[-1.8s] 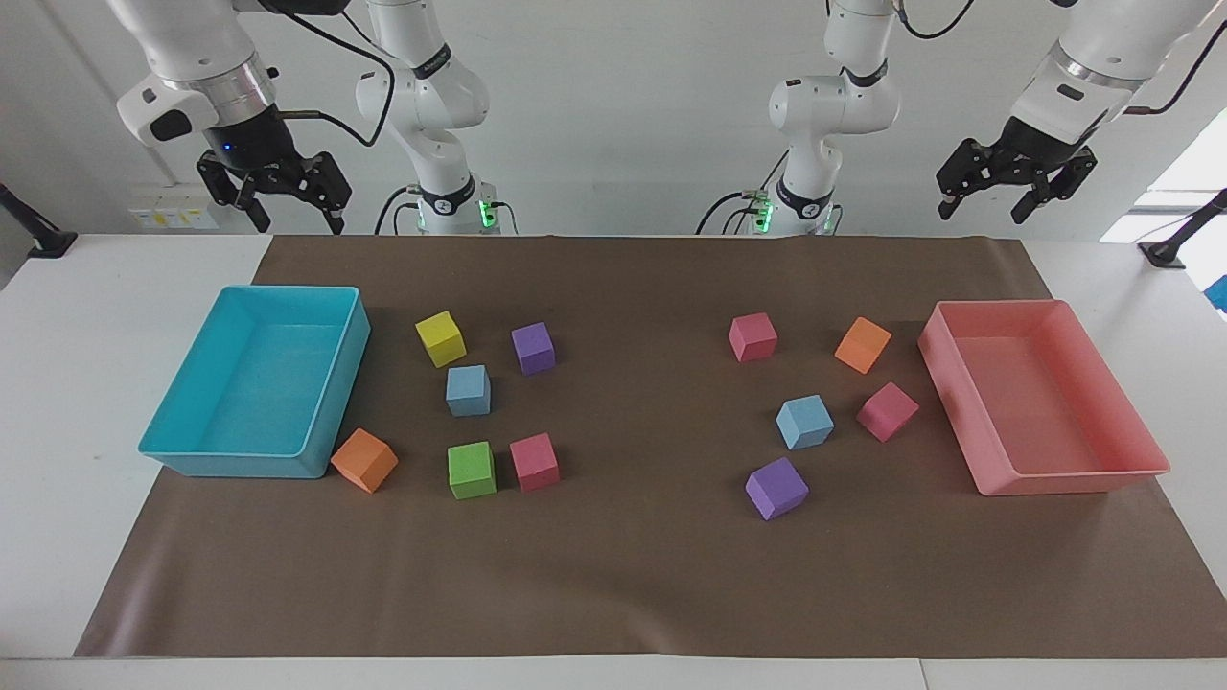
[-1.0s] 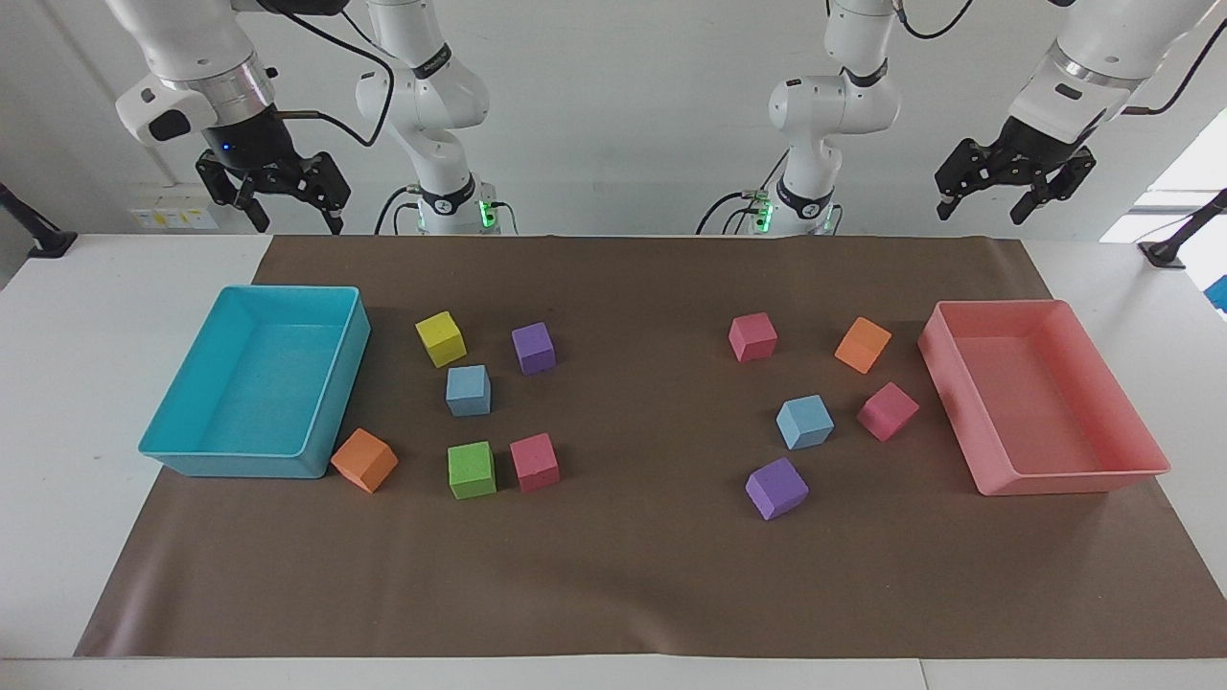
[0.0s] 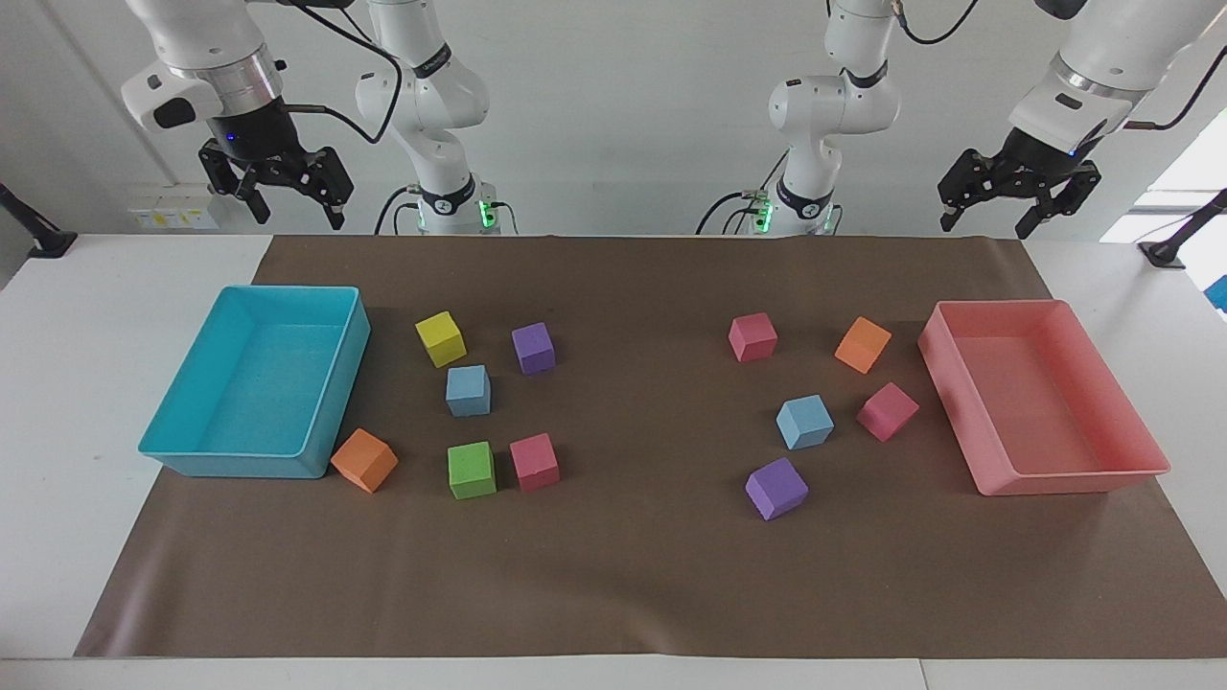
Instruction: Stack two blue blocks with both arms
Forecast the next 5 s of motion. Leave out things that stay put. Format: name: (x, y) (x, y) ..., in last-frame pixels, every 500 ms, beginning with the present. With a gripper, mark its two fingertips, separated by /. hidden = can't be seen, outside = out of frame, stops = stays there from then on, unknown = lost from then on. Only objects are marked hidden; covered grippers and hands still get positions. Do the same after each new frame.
light blue block: (468, 391) (468, 391) (468, 391) (468, 391) (468, 391) (468, 391) (468, 391) (468, 391) (462, 388) (507, 369) (594, 376)
robot's left gripper: (951, 225)/(1023, 230) (955, 228)/(1028, 233) (958, 243)/(1031, 248) stops
robot's right gripper: (273, 218)/(342, 222) (286, 231)/(353, 232) (291, 237)/(358, 238) (306, 246)/(371, 247) (356, 294)/(417, 291) (414, 356)/(469, 348) (435, 390)/(486, 380) (447, 386)/(483, 379) (443, 375)/(476, 369) (483, 350)/(515, 346) (592, 369)/(622, 368)

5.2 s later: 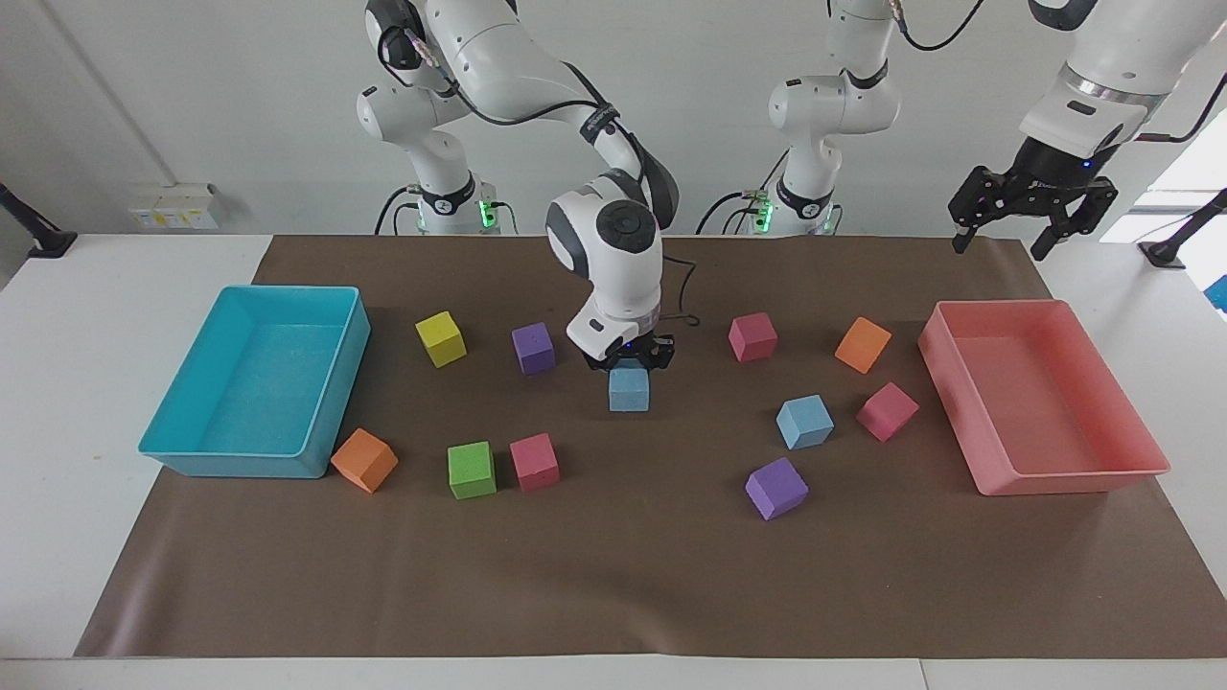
light blue block: (803, 422) (803, 422) (803, 422) (803, 422) (803, 422) (803, 422) (797, 423) (797, 422) (795, 401) (710, 371) (665, 373)
robot's left gripper: (964, 248)/(1039, 253) (964, 248)/(1038, 254) (964, 249)/(1039, 254) (961, 272)/(1036, 277) (899, 363)/(963, 366) (801, 417)/(855, 416) (769, 427)/(818, 422) (782, 431)/(815, 428) (783, 400)/(818, 397) (681, 372)/(716, 370) (647, 379)/(681, 378)
robot's right gripper: (611, 379)/(641, 379) (630, 384)/(658, 382) (629, 384)/(657, 383) (619, 375)/(670, 372) (600, 351)/(656, 347) (578, 378)/(625, 363) (595, 393)/(600, 391) stops

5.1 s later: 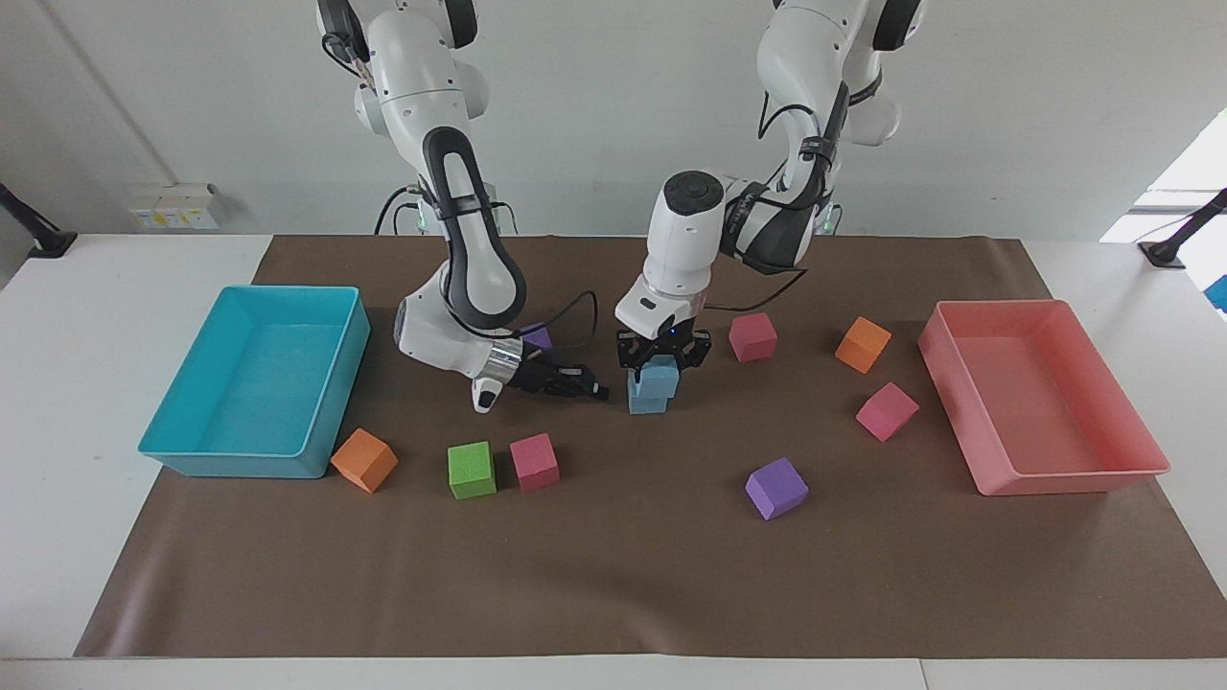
robot's left gripper: (642, 380)/(676, 380) (632, 376)/(665, 376) (634, 375)/(667, 375) (625, 371)/(678, 371) (696, 322)/(755, 320) (869, 286)/(937, 289) (966, 235)/(1041, 239) (965, 224)/(1041, 229) (954, 219)/(1028, 222) (960, 216)/(1031, 223) (965, 215)/(1036, 221)
robot's right gripper: (604, 397)/(604, 397) (607, 395)/(607, 395) (607, 395)/(607, 395) (606, 396)/(607, 396) (614, 401)/(615, 401) (604, 396)/(605, 396) (561, 381)/(577, 376) (451, 351)/(504, 336) (364, 321)/(421, 312) (288, 303)/(348, 305) (261, 238)/(326, 244)

